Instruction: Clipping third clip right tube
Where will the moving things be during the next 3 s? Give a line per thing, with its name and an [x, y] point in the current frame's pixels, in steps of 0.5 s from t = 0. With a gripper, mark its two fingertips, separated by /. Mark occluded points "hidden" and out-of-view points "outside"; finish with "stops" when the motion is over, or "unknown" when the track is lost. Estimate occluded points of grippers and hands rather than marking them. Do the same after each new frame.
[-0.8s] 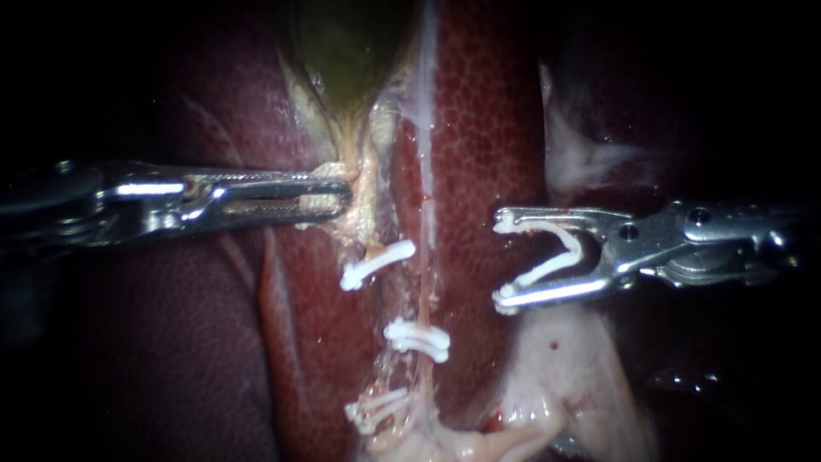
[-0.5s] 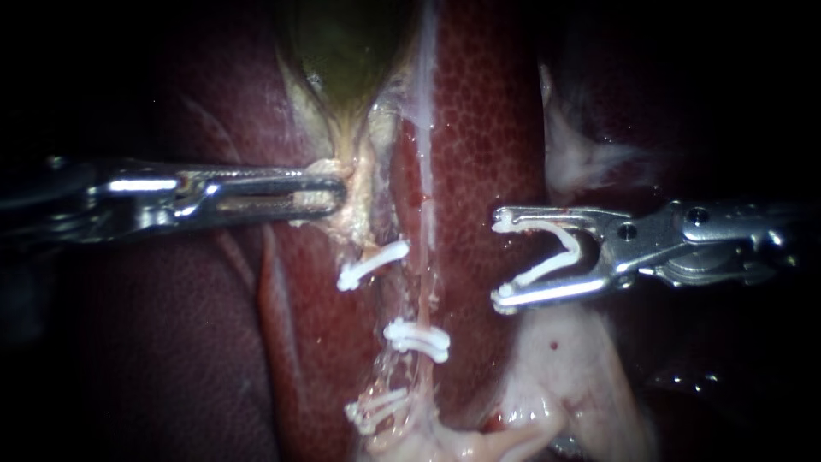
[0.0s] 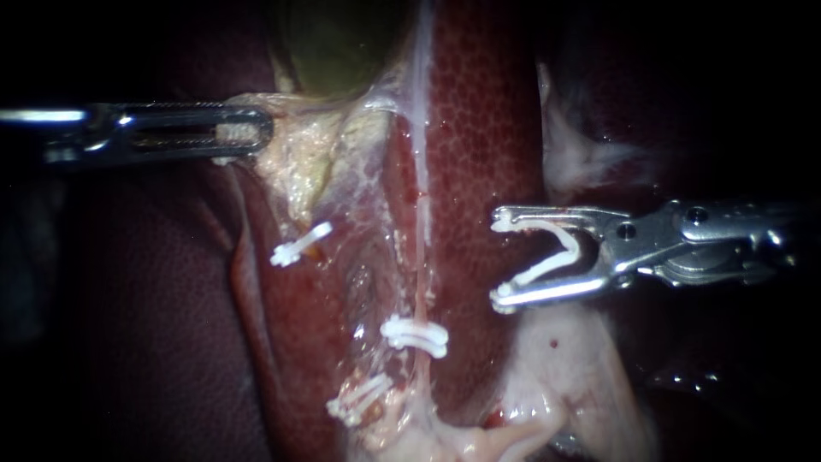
white plastic surgical clip: [536, 257] [500, 272] [463, 287] [426, 298] [413, 290] [408, 288] [410, 280]
right gripper: [494, 214]/[493, 304] [463, 235]/[458, 314] [430, 255]/[423, 324] [393, 269]/[382, 332] [380, 267]/[374, 320] [370, 278]/[368, 300] [370, 274]/[369, 288]

